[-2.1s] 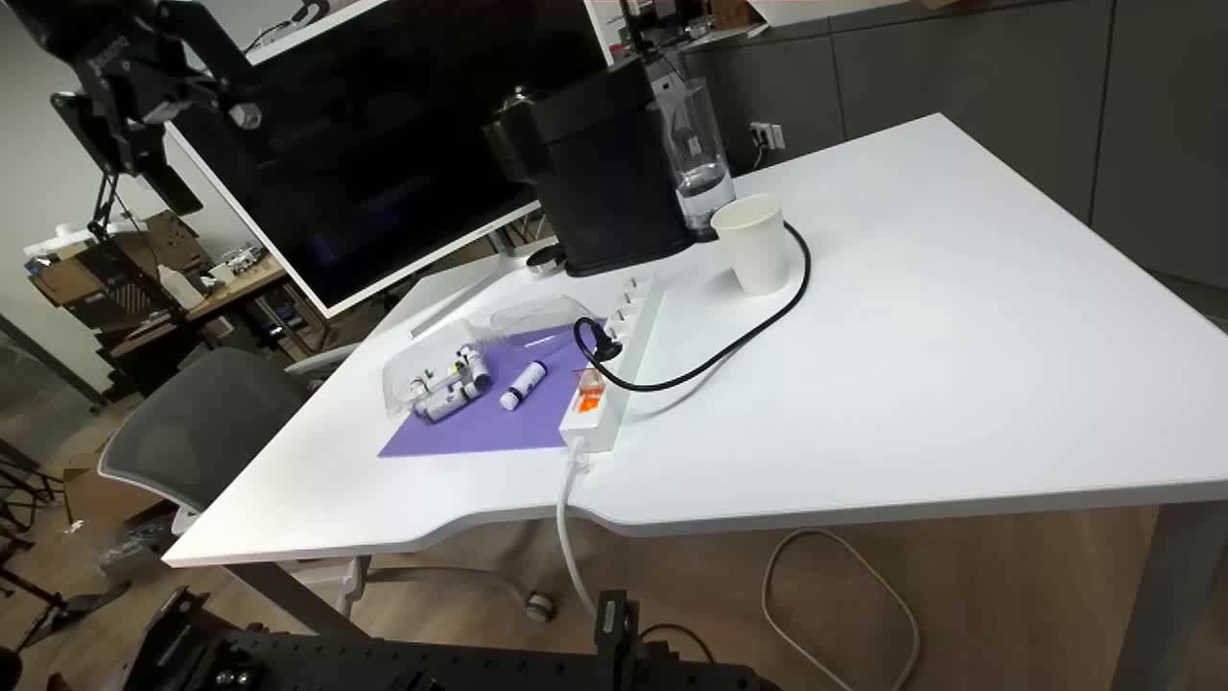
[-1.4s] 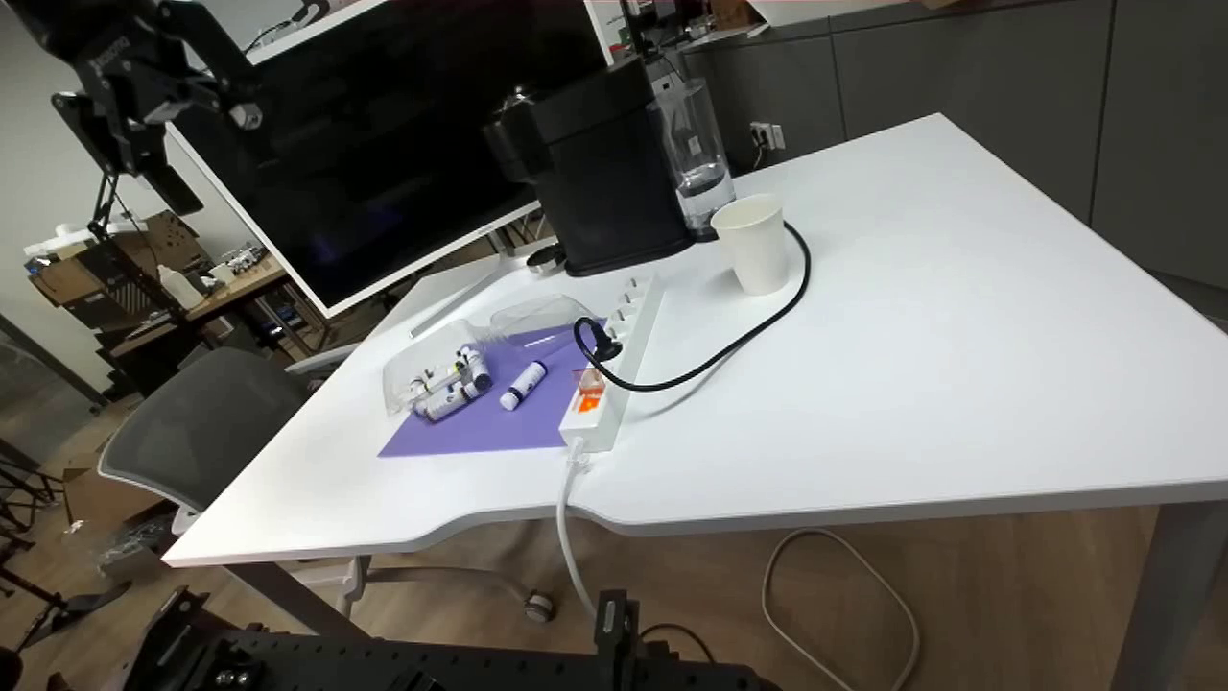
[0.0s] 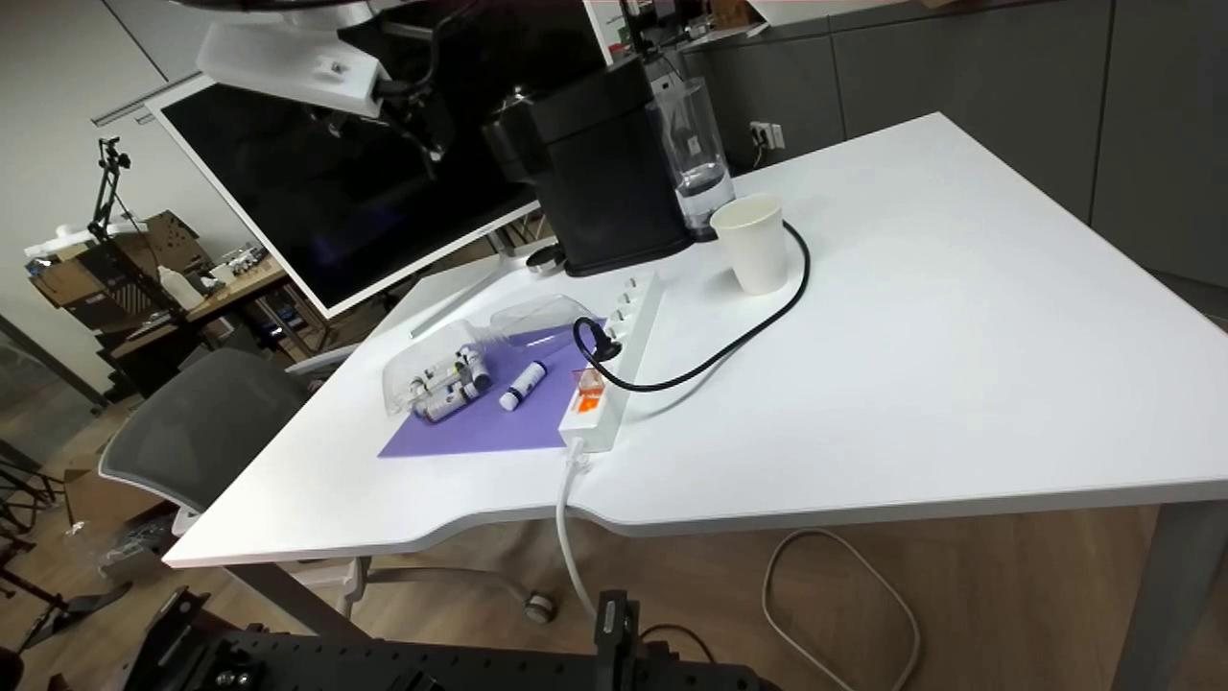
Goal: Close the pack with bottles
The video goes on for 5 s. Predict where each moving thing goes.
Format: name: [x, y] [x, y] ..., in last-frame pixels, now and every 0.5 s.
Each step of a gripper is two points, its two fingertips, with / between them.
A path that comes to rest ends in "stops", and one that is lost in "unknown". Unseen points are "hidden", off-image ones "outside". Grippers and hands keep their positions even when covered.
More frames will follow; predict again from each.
gripper: [434, 172]/[362, 155] [444, 180]/[375, 165] [484, 260]/[431, 229] [517, 303]/[475, 263] [517, 324]/[479, 282] [548, 344]/[508, 306] [557, 349]/[515, 316] [560, 343]/[519, 309] [554, 338]/[514, 301] [541, 333]/[493, 304] [517, 320]/[460, 304]

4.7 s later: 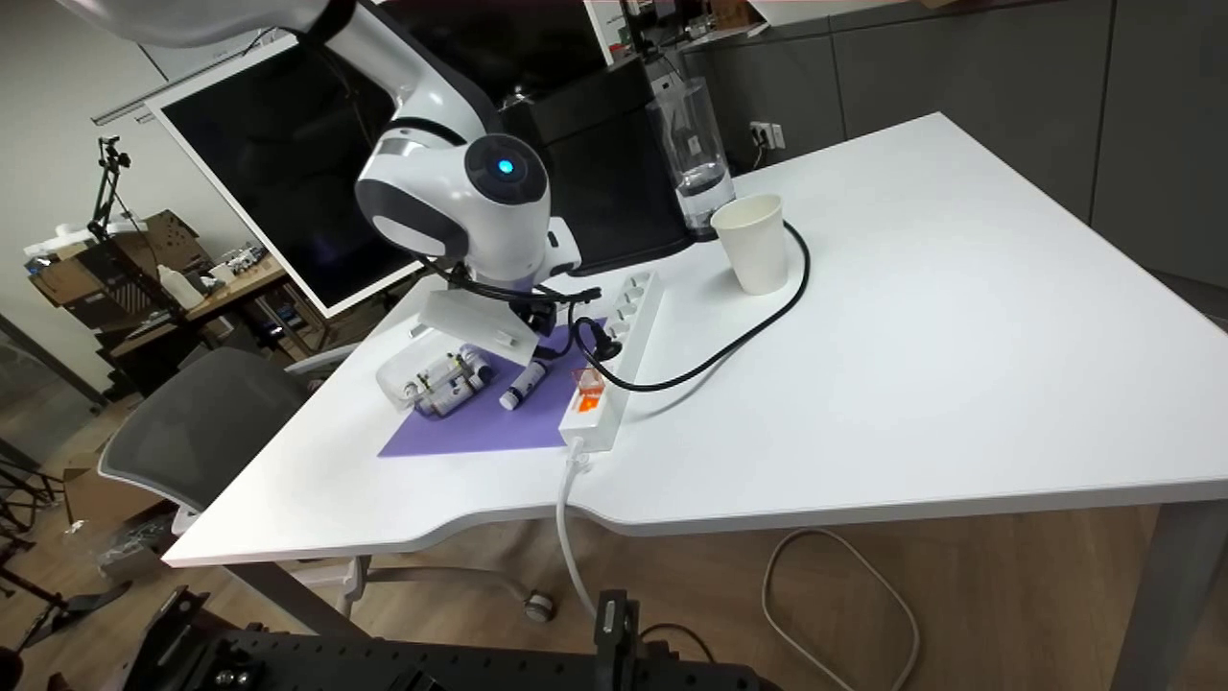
white power strip: [612, 361] [612, 361] [612, 361] [612, 361] [612, 361] [613, 358] [615, 351] [617, 344] [620, 338] stops
gripper: [530, 333]/[477, 310] [514, 299]/[457, 279] [522, 311]/[474, 274] [524, 324]/[479, 284] [552, 335]/[510, 295] [566, 333]/[525, 294] [562, 333]/[522, 297] [557, 327]/[517, 292] [546, 318]/[503, 285] [536, 310]/[484, 291] [513, 308]/[457, 297]

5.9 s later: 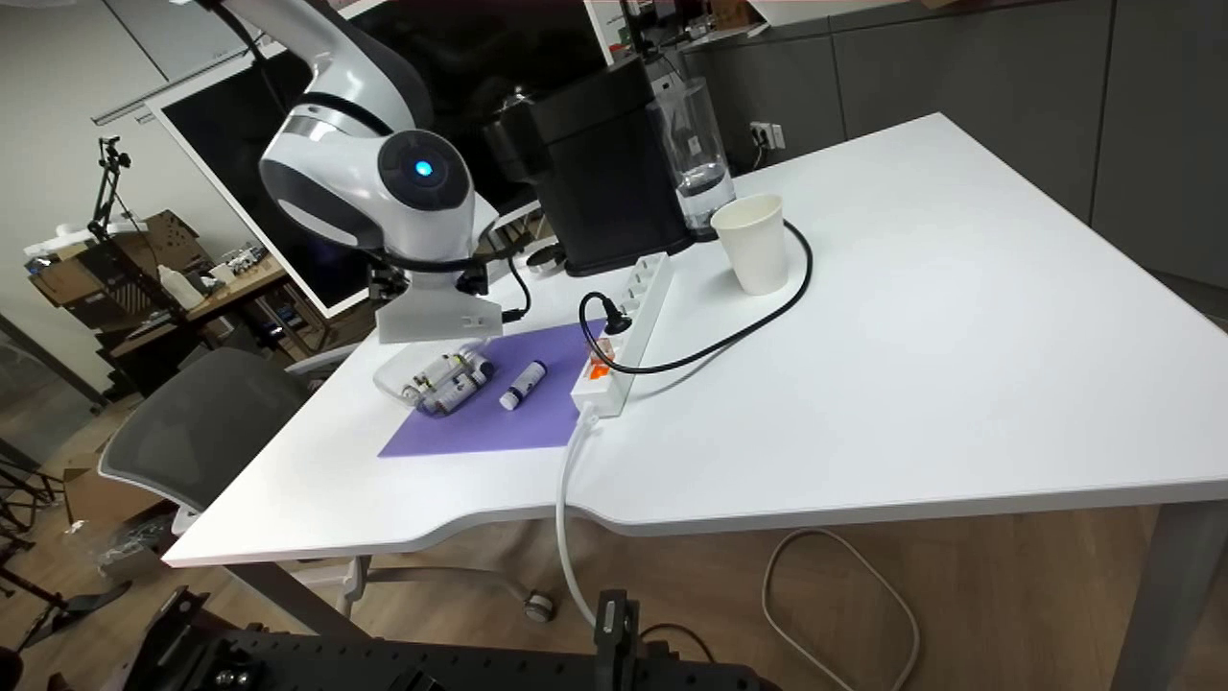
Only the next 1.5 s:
gripper: [463, 297]/[400, 299] [427, 313]/[361, 314] [409, 305]/[343, 302] [426, 336]/[370, 329]

